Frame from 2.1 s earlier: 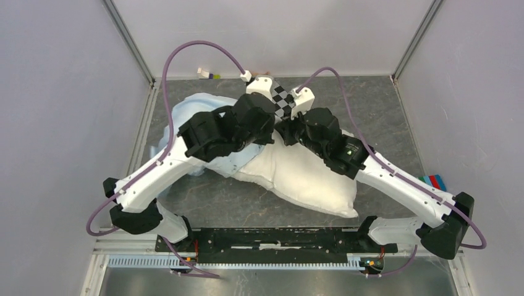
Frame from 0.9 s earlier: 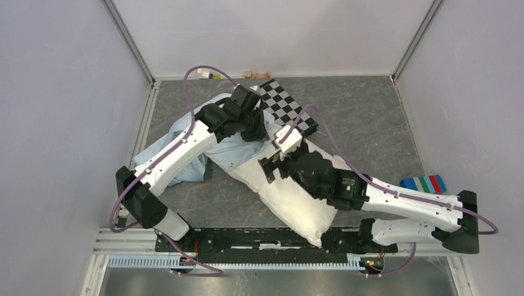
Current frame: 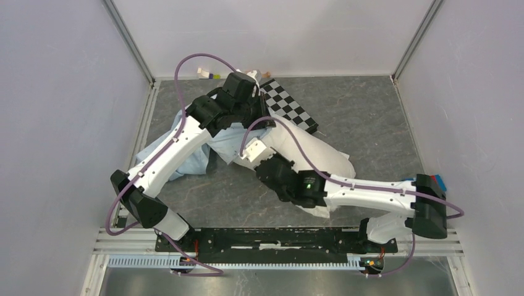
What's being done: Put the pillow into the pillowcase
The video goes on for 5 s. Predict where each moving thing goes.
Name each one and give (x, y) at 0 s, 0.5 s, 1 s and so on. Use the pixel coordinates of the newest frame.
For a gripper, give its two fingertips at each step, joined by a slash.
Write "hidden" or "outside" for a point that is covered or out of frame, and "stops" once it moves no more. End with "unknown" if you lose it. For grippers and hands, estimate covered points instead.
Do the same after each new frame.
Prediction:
white pillow: (295, 161) (283, 153) (282, 152) (284, 149) (286, 144) (290, 140) (283, 146) (280, 145) (282, 141) stops
light blue pillowcase: (205, 142) (216, 116) (213, 110) (210, 111) (207, 113) (205, 121) (206, 144) (201, 149) (196, 151) (193, 142) (193, 141)
robot's left gripper: (273, 126)/(276, 125) (245, 110)/(267, 107) (215, 140)/(237, 138) (216, 138)/(231, 136) (237, 116)/(237, 116) (260, 126)/(260, 126) (260, 116)/(260, 116) (252, 114)/(252, 114) (253, 102)/(266, 97) (231, 139)/(255, 139) (234, 140)/(234, 140)
robot's right gripper: (273, 152)/(273, 152) (267, 141)/(267, 141) (279, 131)/(279, 131) (277, 131)/(278, 131) (273, 122)/(273, 122) (270, 110)/(270, 110) (266, 124)/(266, 124) (256, 98)/(281, 86) (277, 150)/(298, 137) (281, 137)/(283, 137) (287, 140)/(311, 131)

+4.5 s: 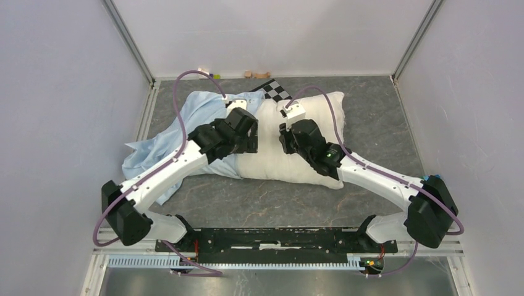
white pillow: (282, 140) (283, 140) (293, 137) (293, 149) (293, 149) (292, 147) (287, 143) (279, 137) (274, 141) stops
light blue pillowcase: (193, 141) (193, 141) (204, 140) (209, 148) (209, 146) (208, 145) (202, 134) (199, 119) (197, 107) (197, 105) (199, 111)
robot's left gripper: (230, 143)/(252, 143) (234, 139)/(234, 139) (280, 127)/(280, 127) (290, 127)/(290, 127) (277, 132)/(277, 132) (278, 130)/(278, 130) (264, 107)/(283, 102) (225, 153)/(248, 153) (220, 142)/(232, 140) (209, 124)/(220, 123) (215, 133)/(231, 131)
robot's right gripper: (280, 138)/(284, 136) (289, 144)/(311, 135) (287, 119)/(287, 119) (287, 141)/(289, 141) (272, 173)/(292, 155) (287, 166)/(291, 163) (277, 135)/(277, 135) (272, 127)/(272, 127) stops

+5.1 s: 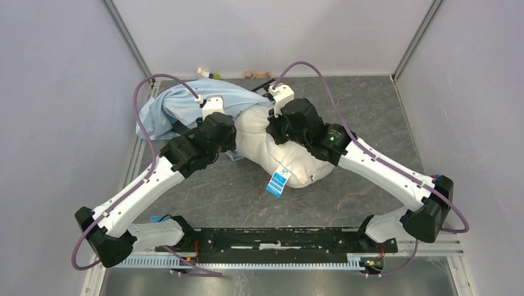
white pillow: (273, 141) (273, 141) (269, 142) (265, 147) (265, 144) (265, 141) (273, 130) (272, 127) (270, 127) stops
light blue pillowcase: (199, 111) (197, 110) (197, 107) (193, 111) (195, 125) (196, 124) (200, 116) (203, 109) (203, 106) (207, 105) (203, 99)
robot's left gripper: (216, 137)/(231, 136) (213, 136)/(228, 134) (209, 128)/(209, 128) (253, 107)/(253, 107) (255, 104)/(255, 104) (257, 102)/(257, 102) (271, 106)/(282, 106) (229, 138)/(254, 140) (230, 132)/(239, 132) (241, 121)/(241, 121) (251, 113)/(251, 113)
robot's right gripper: (269, 127)/(269, 127) (269, 127)/(269, 127) (269, 127)/(269, 127) (261, 114)/(261, 114) (262, 112)/(285, 100) (273, 142)/(294, 122) (291, 101)/(291, 101) (290, 100)/(290, 100) (283, 96)/(306, 90) (309, 122)/(333, 118) (297, 133)/(299, 133)

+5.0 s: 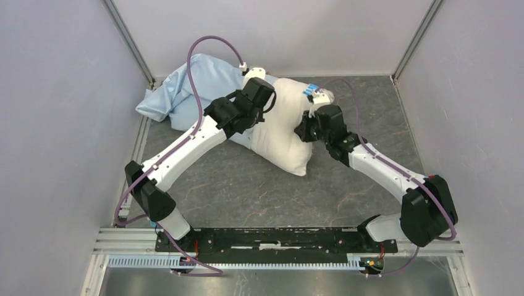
white pillow: (270, 123) (277, 123) (274, 140) (265, 142) (260, 141) (255, 139) (254, 138) (254, 137) (255, 138) (252, 145) (251, 150)
light blue pillowcase: (203, 98) (205, 152) (208, 166) (209, 165) (210, 148) (211, 131) (210, 121) (209, 117) (207, 113) (203, 119) (201, 127)
robot's left gripper: (255, 112)/(255, 112) (280, 105)/(280, 105) (280, 117)/(280, 117) (279, 114)/(279, 114) (282, 107)/(282, 107) (269, 101)/(293, 102) (223, 146)/(246, 146) (220, 164)/(242, 161) (227, 152)/(227, 152) (254, 121)/(254, 121) (267, 131)/(267, 131)
robot's right gripper: (295, 129)/(296, 129) (288, 109)/(288, 109) (295, 133)/(319, 127) (295, 165)/(312, 155) (274, 134)/(274, 134) (272, 141)/(272, 141) (271, 138)/(271, 138) (270, 138)/(270, 138) (270, 138)/(270, 138) (261, 134)/(261, 134) (267, 146)/(286, 140)

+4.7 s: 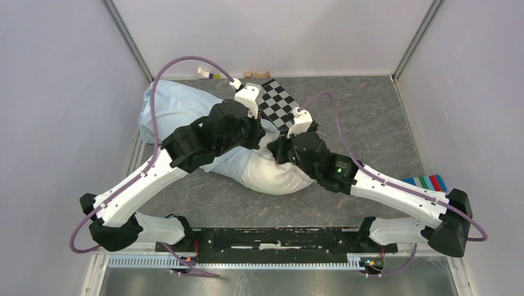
white pillow: (250, 151) (252, 149) (253, 148) (254, 147) (254, 145) (256, 139) (256, 136) (256, 146) (254, 153) (251, 154) (249, 148)
light blue pillowcase: (201, 128) (201, 127) (202, 126) (202, 126) (200, 124) (200, 118) (202, 112) (204, 121) (204, 132) stops
robot's left gripper: (265, 132)/(265, 132) (267, 127)/(267, 127) (267, 125)/(267, 125) (268, 122)/(268, 122) (277, 120)/(277, 120) (255, 126)/(278, 128) (228, 156)/(252, 159) (241, 137)/(241, 137) (259, 137)/(259, 137) (267, 137)/(267, 137) (286, 133)/(286, 133)
robot's right gripper: (269, 145)/(269, 145) (277, 139)/(302, 129) (290, 153)/(313, 139) (286, 153)/(307, 134) (289, 141)/(291, 140) (286, 128)/(287, 127) (283, 125)/(284, 124) (283, 125)/(284, 124) (279, 136)/(287, 135) (294, 149)/(315, 144) (280, 169)/(284, 168)

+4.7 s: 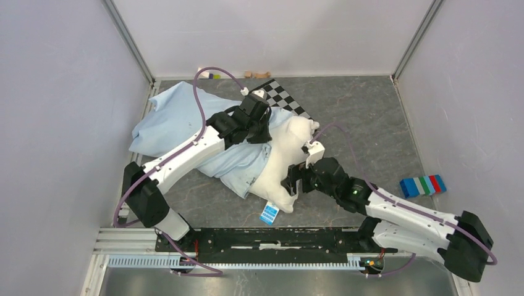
white pillow: (251, 152) (248, 144) (245, 137) (244, 134) (243, 133) (235, 154) (234, 165) (236, 173) (238, 173) stops
light blue pillowcase: (205, 137) (208, 131) (211, 125) (211, 120) (211, 119) (196, 158) (194, 175) (198, 182) (200, 179) stops
robot's left gripper: (271, 139)/(271, 139) (277, 134)/(286, 133) (231, 164)/(253, 165) (220, 176)/(242, 174) (236, 172)/(236, 172) (259, 170)/(259, 170) (268, 165)/(268, 165) (296, 153)/(296, 153) (241, 158)/(250, 159) (270, 142)/(270, 142) (278, 156)/(278, 156)
robot's right gripper: (282, 181)/(301, 173) (277, 161)/(277, 161) (272, 152)/(272, 152) (270, 150)/(270, 150) (271, 150)/(271, 150) (271, 142)/(271, 142) (280, 142)/(280, 142) (284, 152)/(284, 152) (281, 160)/(297, 154) (287, 171)/(288, 170) (275, 165)/(275, 165)

